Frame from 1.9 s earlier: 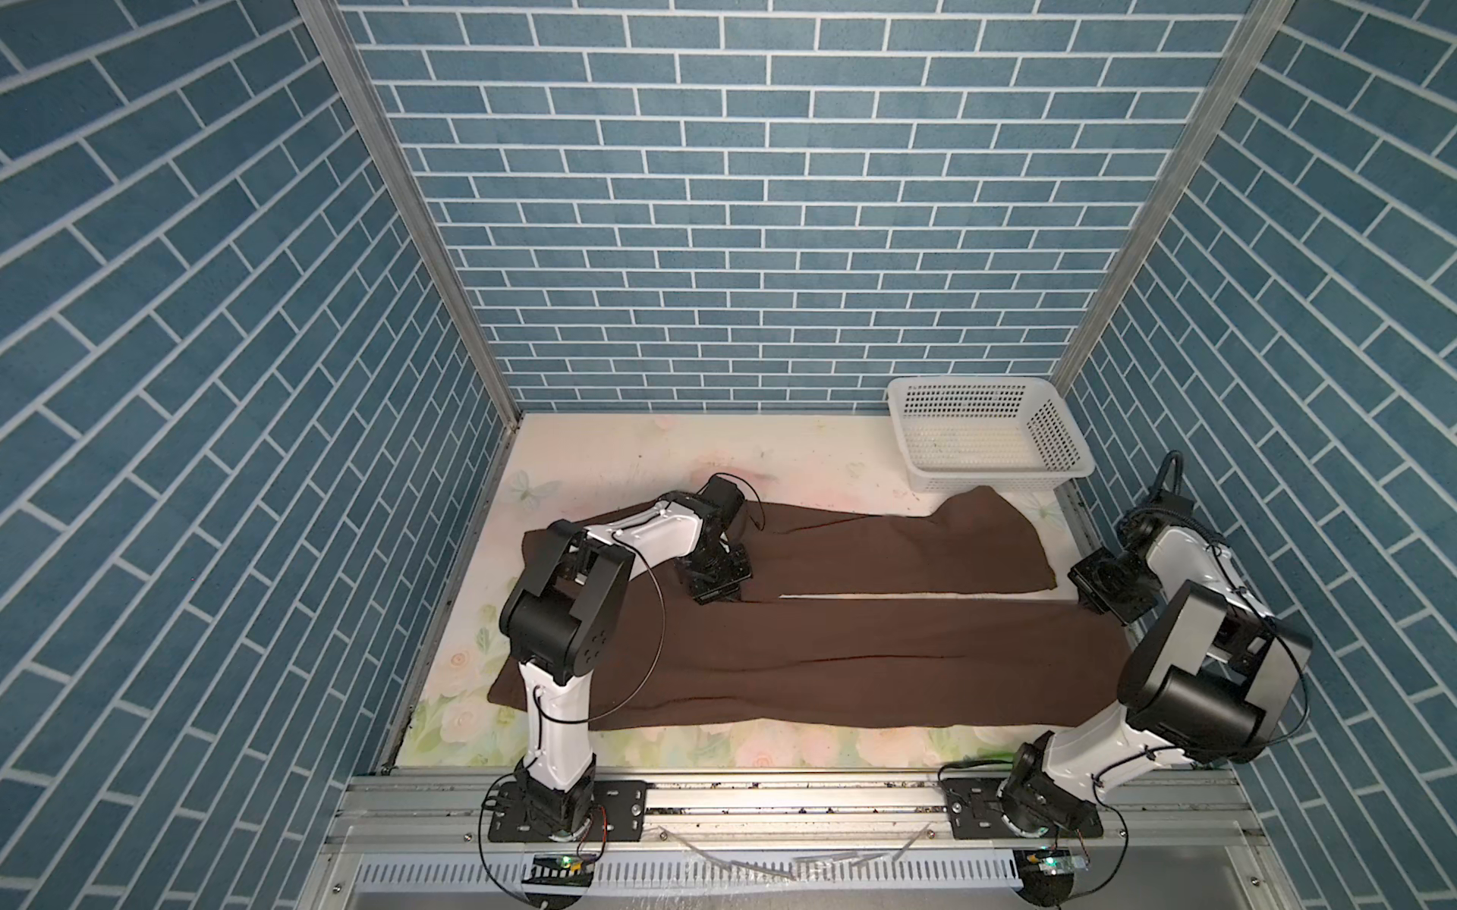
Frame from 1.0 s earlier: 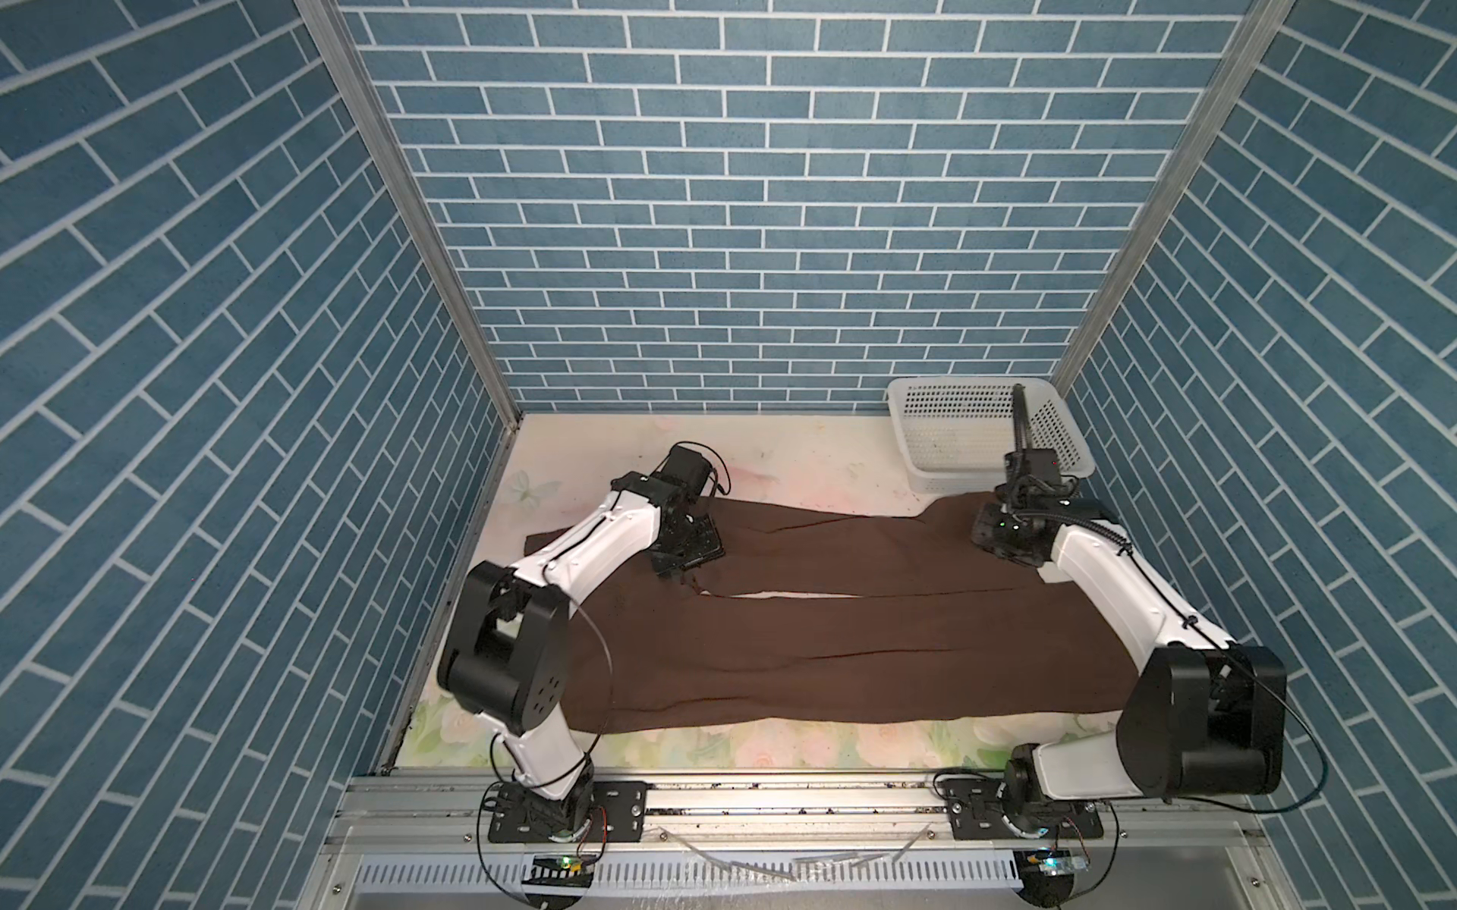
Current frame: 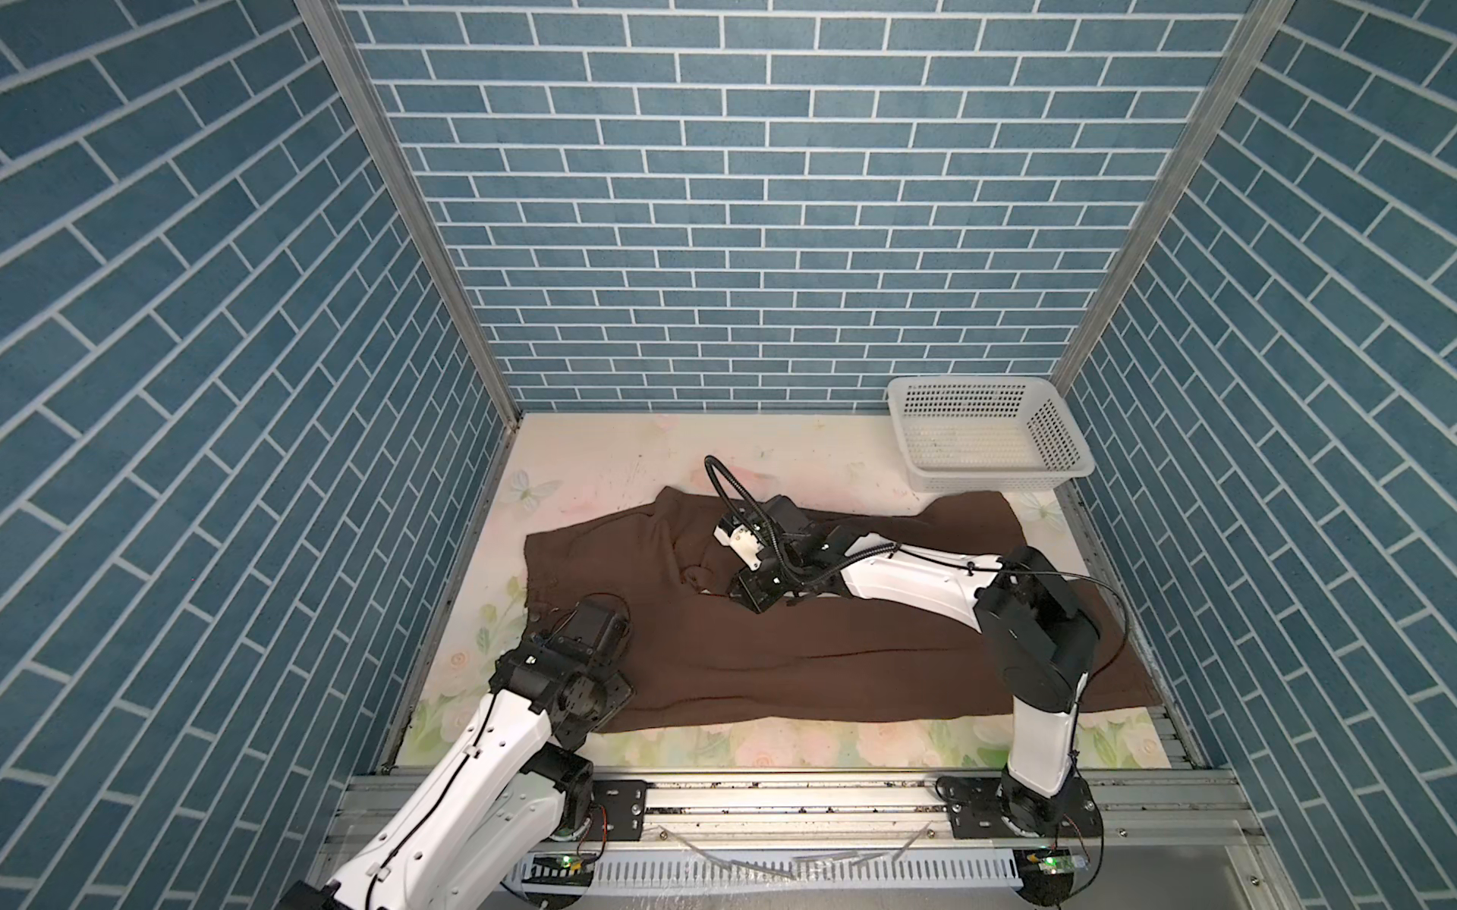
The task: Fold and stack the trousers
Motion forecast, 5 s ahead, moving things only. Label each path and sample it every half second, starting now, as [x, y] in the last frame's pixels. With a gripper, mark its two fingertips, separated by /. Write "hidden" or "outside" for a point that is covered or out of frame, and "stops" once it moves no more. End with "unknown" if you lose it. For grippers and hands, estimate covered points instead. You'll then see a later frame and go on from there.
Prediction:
robot's left gripper: [586, 728]/[619, 698] [589, 734]/[622, 709] [612, 705]/[644, 690] [625, 690]/[661, 680] [605, 705]/[627, 694] [581, 665]/[588, 661] [576, 661]/[586, 655] [572, 656]/[581, 649] [568, 660]/[577, 653] [561, 658]/[570, 649] [555, 664]/[564, 653]
robot's right gripper: [727, 596]/[738, 587] [714, 610]/[722, 603] [718, 570]/[726, 567] [733, 577]/[741, 574] [750, 603]/[765, 594] [750, 674]/[762, 659] [745, 696]/[757, 679] [743, 694]/[743, 694] [768, 709]/[769, 708] [747, 707]/[762, 684] [754, 698]/[754, 697]

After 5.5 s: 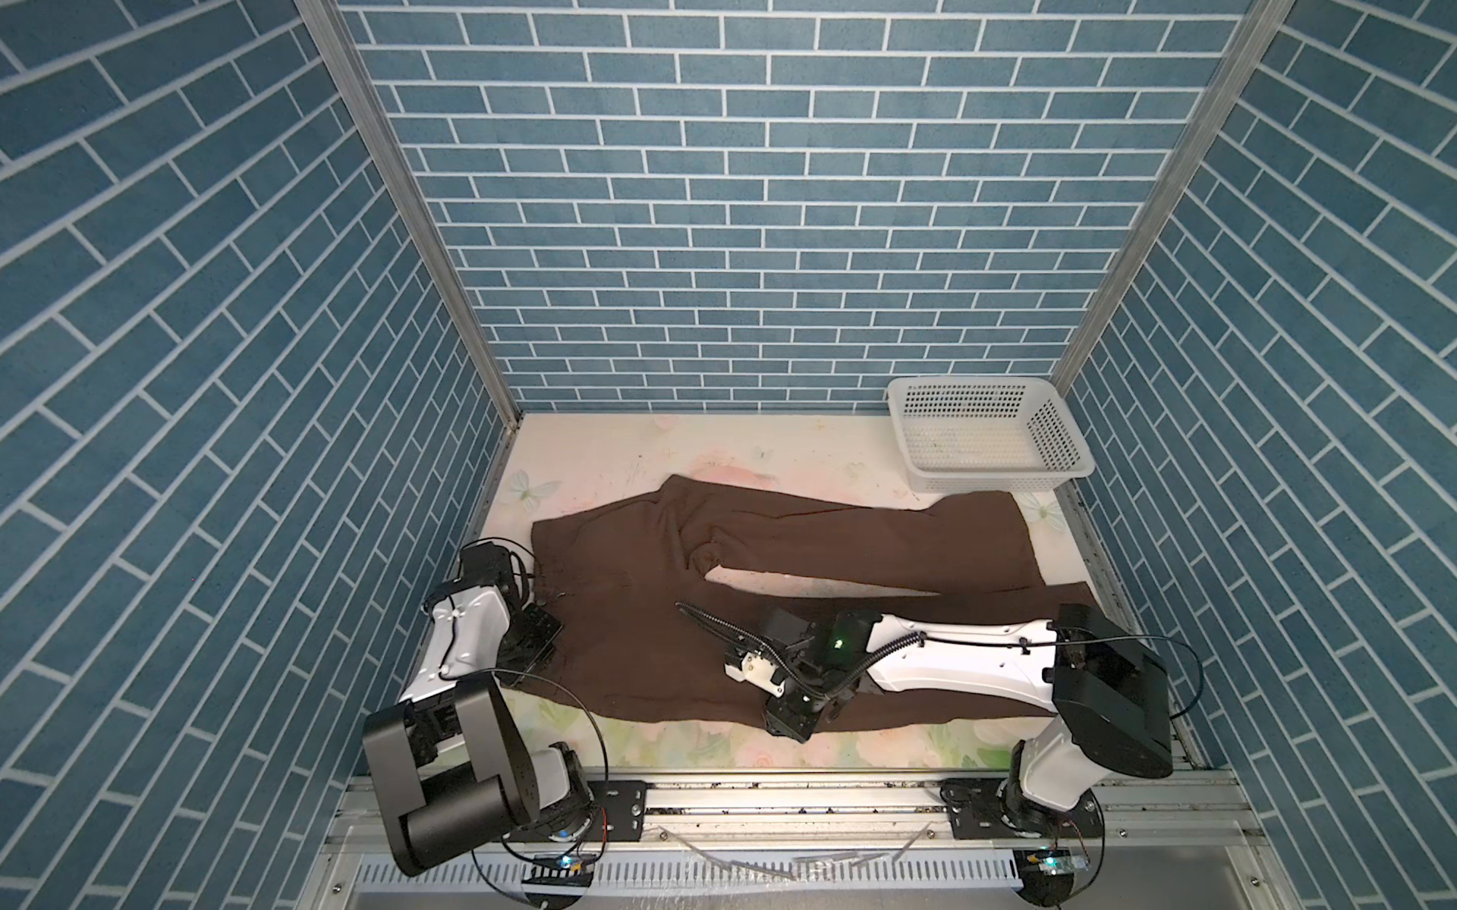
robot's left gripper: [546, 664]/[546, 664] [511, 674]/[543, 633] [543, 676]/[544, 675] [495, 652]/[507, 630] [521, 599]/[548, 567] [532, 533]/[557, 510] [556, 527]/[556, 527] [535, 487]/[535, 487] [521, 520]/[544, 506] [560, 570]/[582, 550] [563, 586]/[581, 564]
robot's right gripper: [771, 733]/[779, 716] [812, 635]/[826, 628] [817, 614]/[832, 611] [828, 613]/[842, 611] [832, 611]/[842, 609] [844, 599]/[854, 597] [856, 587]/[869, 586] [889, 587]/[903, 588] [963, 563]/[986, 573] [992, 565]/[1015, 581] [985, 558]/[1005, 571]

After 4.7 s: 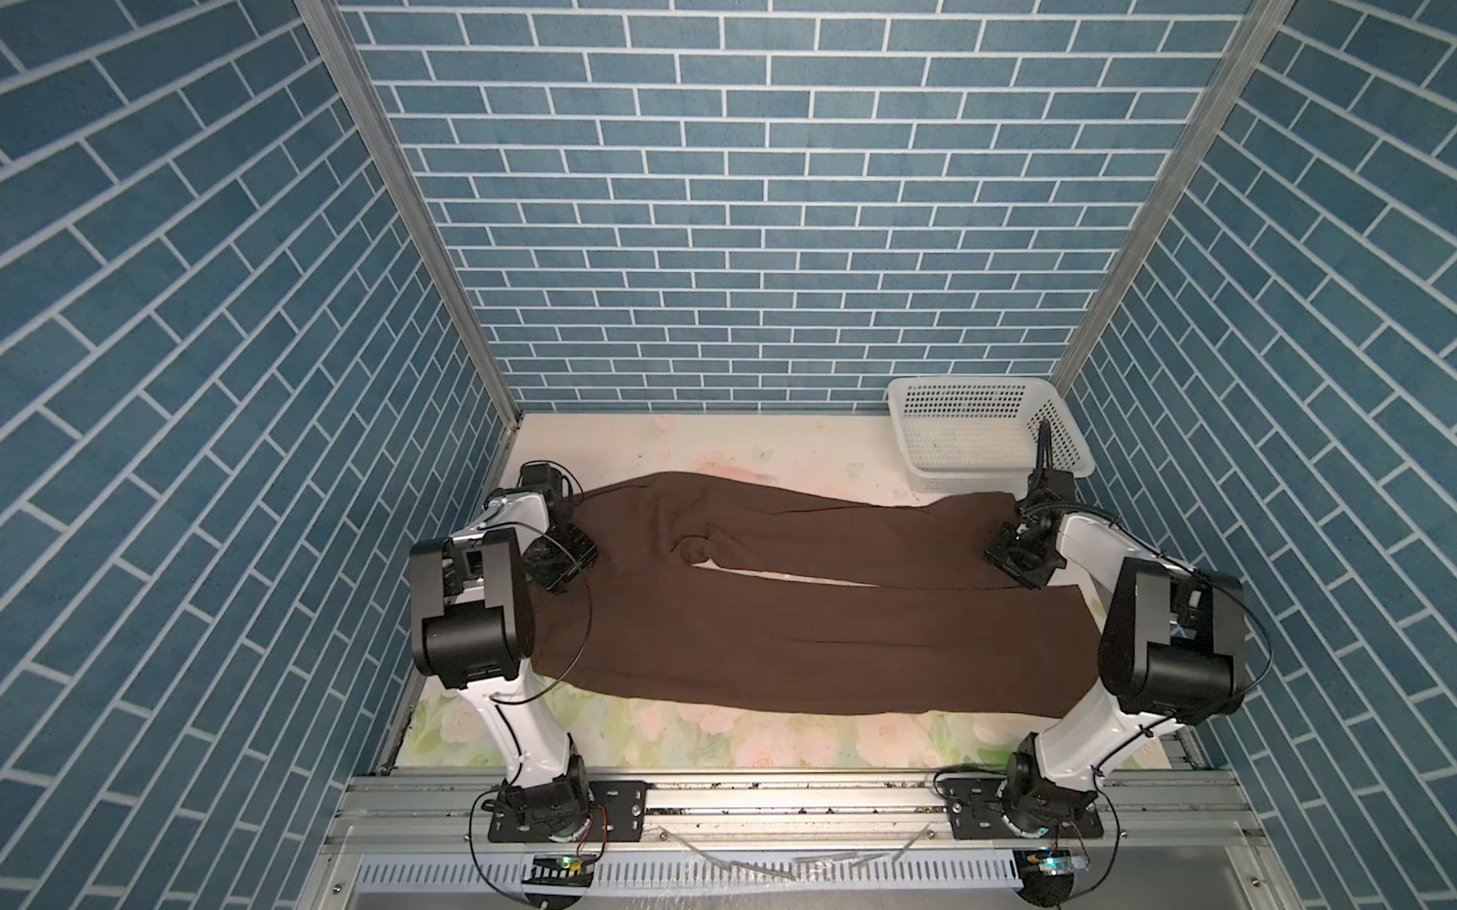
robot's left gripper: [568, 588]/[588, 568] [548, 593]/[564, 570] [506, 632]/[522, 606] [569, 561]/[594, 542] [674, 564]/[690, 556] [675, 598]/[690, 589] [665, 602]/[683, 594] [611, 560]/[630, 548] [534, 611]/[552, 593] [496, 618]/[515, 594] [509, 629]/[528, 606]
robot's right gripper: [987, 559]/[1008, 573] [987, 562]/[1006, 575] [999, 593]/[1019, 607] [1009, 565]/[1024, 575] [901, 540]/[911, 544] [924, 562]/[935, 567] [997, 569]/[1008, 577] [1000, 553]/[1007, 558] [1037, 598]/[1056, 618] [1091, 671]/[1120, 719] [1084, 715]/[1098, 753]

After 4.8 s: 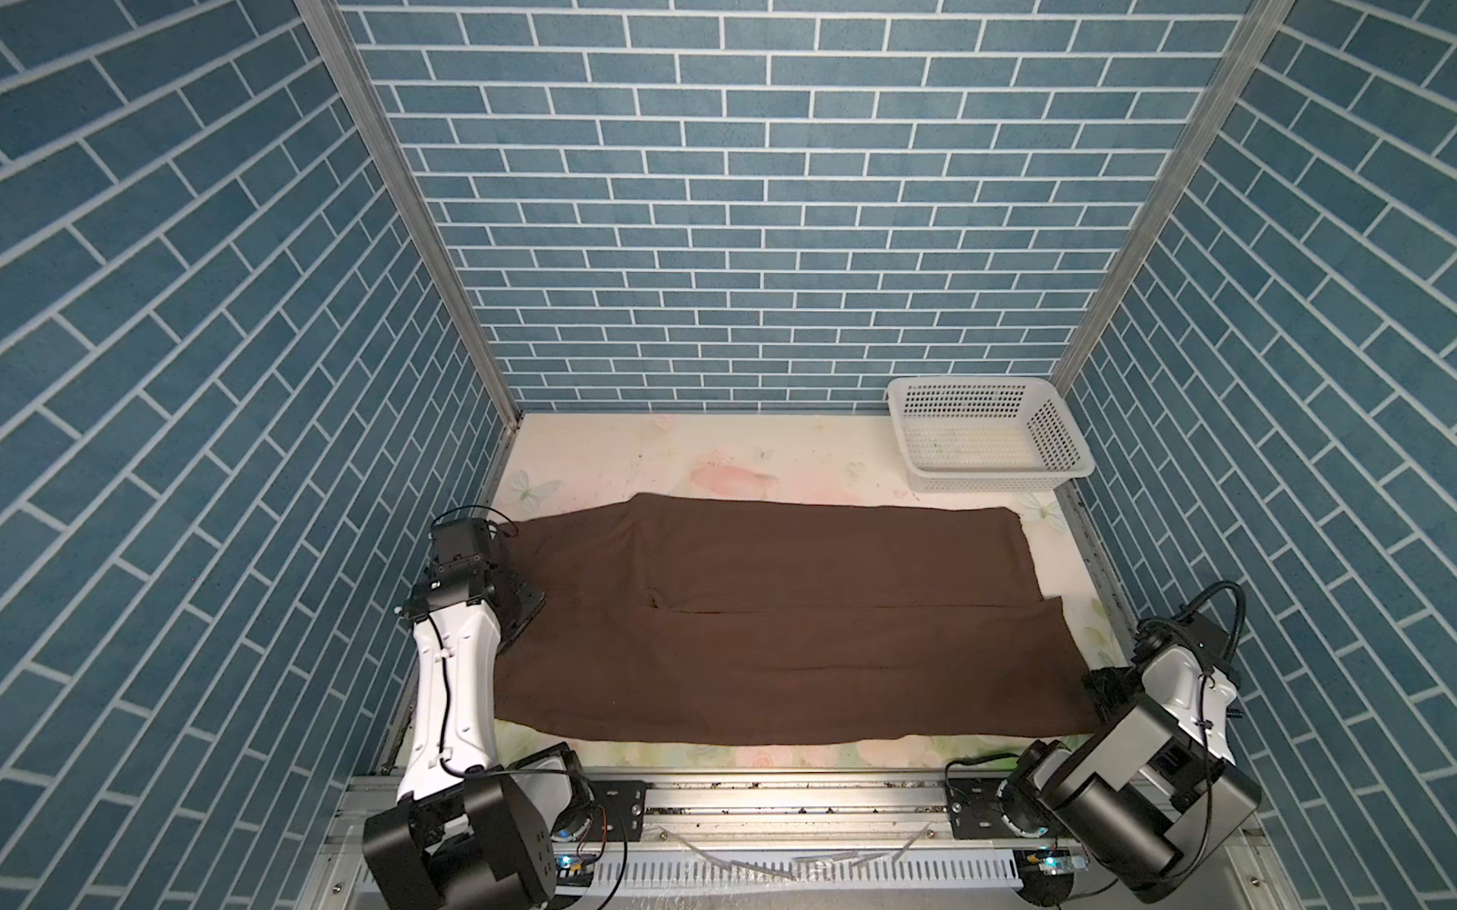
brown trousers: [779, 626] [779, 626] [779, 626] [779, 626] [777, 622] [770, 602] [765, 582] [763, 566] [764, 562] stops
robot's left gripper: [510, 630]/[528, 607] [503, 642]/[525, 612] [490, 725]/[510, 660] [470, 724]/[487, 670] [484, 699]/[485, 693] [436, 635]/[437, 633] [444, 629]/[445, 627] [428, 548]/[429, 546] [459, 516]/[460, 514] [488, 504]/[489, 503] [494, 503]/[495, 502]
robot's right gripper: [1095, 708]/[1114, 752] [1093, 723]/[1094, 724] [1087, 710]/[1087, 710] [1086, 706]/[1086, 706] [1086, 706]/[1086, 706] [1089, 681]/[1089, 681] [1116, 638]/[1116, 639] [1104, 566]/[1104, 567] [1090, 549]/[1090, 550] [1071, 530]/[1071, 530] [1056, 507]/[1056, 508]

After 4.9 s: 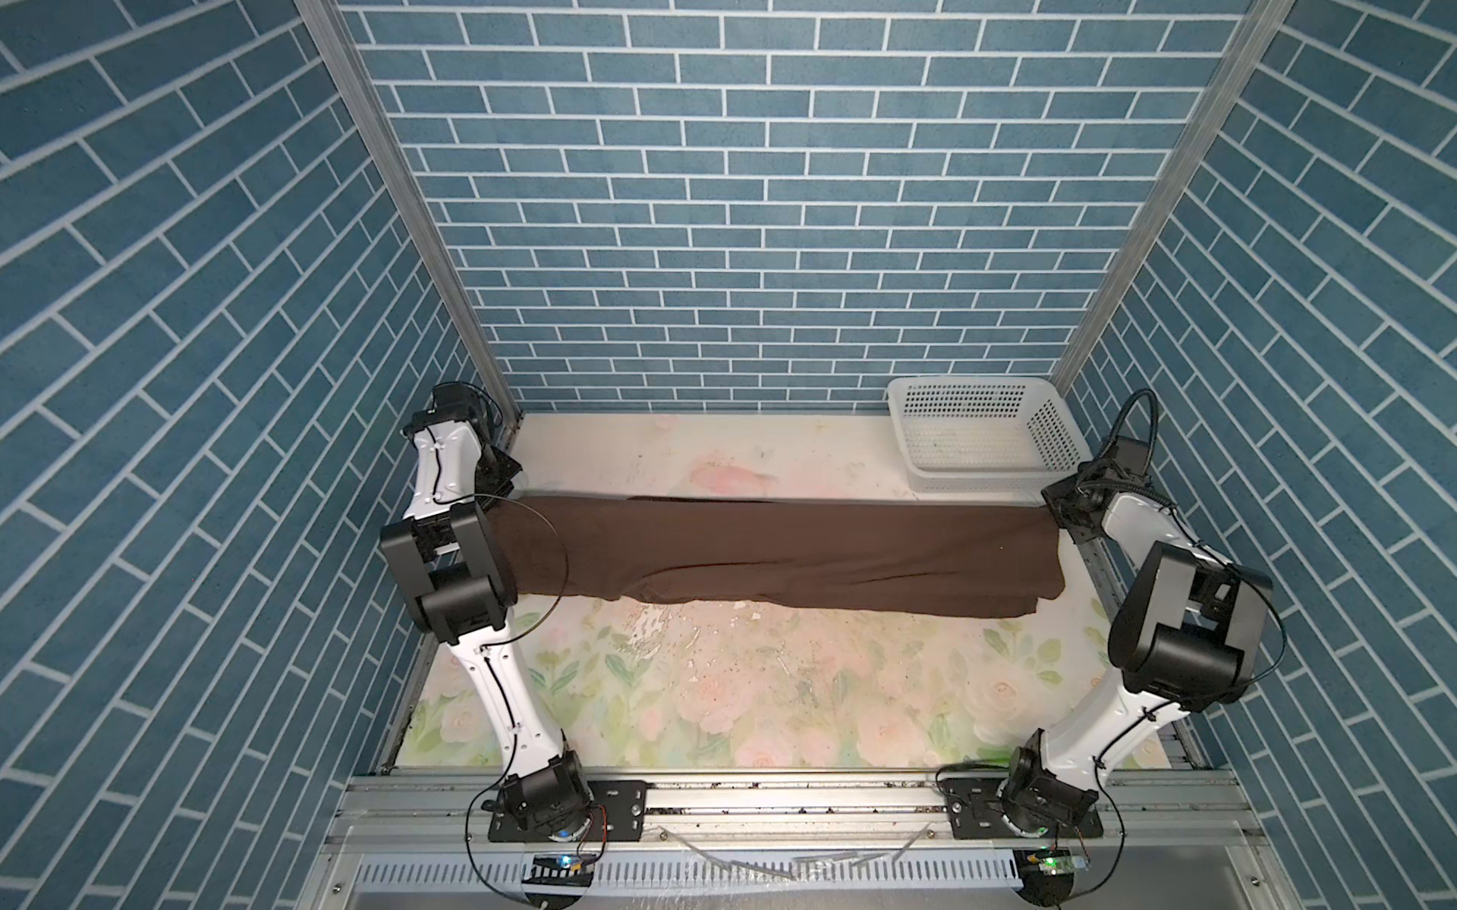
robot's left gripper: [495, 503]/[496, 502] [456, 508]/[483, 483] [476, 562]/[504, 534] [510, 595]/[538, 569] [531, 583]/[535, 579] [517, 588]/[519, 586] [511, 598]/[513, 596] [486, 584]/[511, 559] [641, 542]/[644, 540] [656, 535]/[660, 533] [658, 507]/[663, 504]
robot's right gripper: [1060, 508]/[1060, 509] [1073, 498]/[1085, 518] [1079, 507]/[1095, 525] [1034, 557]/[1053, 577] [1018, 585]/[1026, 594] [1046, 598]/[1046, 599] [1048, 640]/[1050, 641] [1072, 580]/[1072, 580] [914, 550]/[914, 550] [860, 550]/[860, 550] [843, 511]/[843, 511]

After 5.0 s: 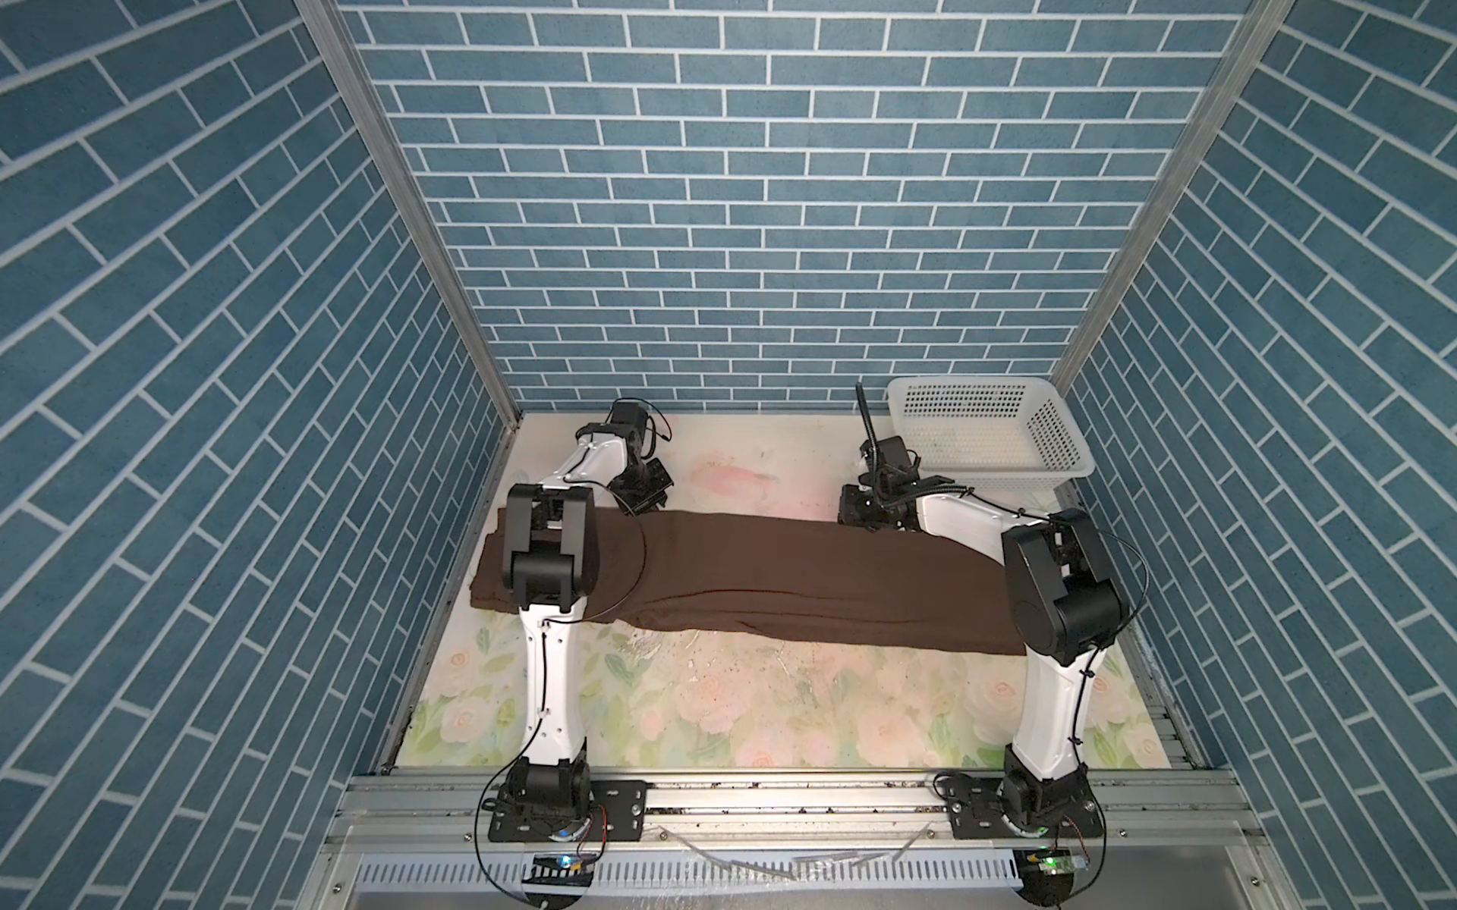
robot's left gripper: [658, 507]/[663, 504] [619, 522]/[627, 517] [608, 564]/[618, 557] [601, 584]/[613, 575] [602, 583]/[613, 573] [592, 585]/[603, 574] [588, 590]/[599, 578] [590, 594]/[601, 583] [584, 600]/[595, 589] [576, 607]/[587, 596] [539, 624]/[540, 623]
robot's right gripper: [843, 511]/[843, 511] [855, 536]/[855, 536] [794, 632]/[810, 619] [801, 635]/[819, 619] [779, 624]/[799, 606] [784, 621]/[800, 608] [788, 612]/[788, 612] [783, 621]/[798, 608] [780, 623]/[785, 618] [794, 619]/[794, 619] [801, 663]/[802, 662]

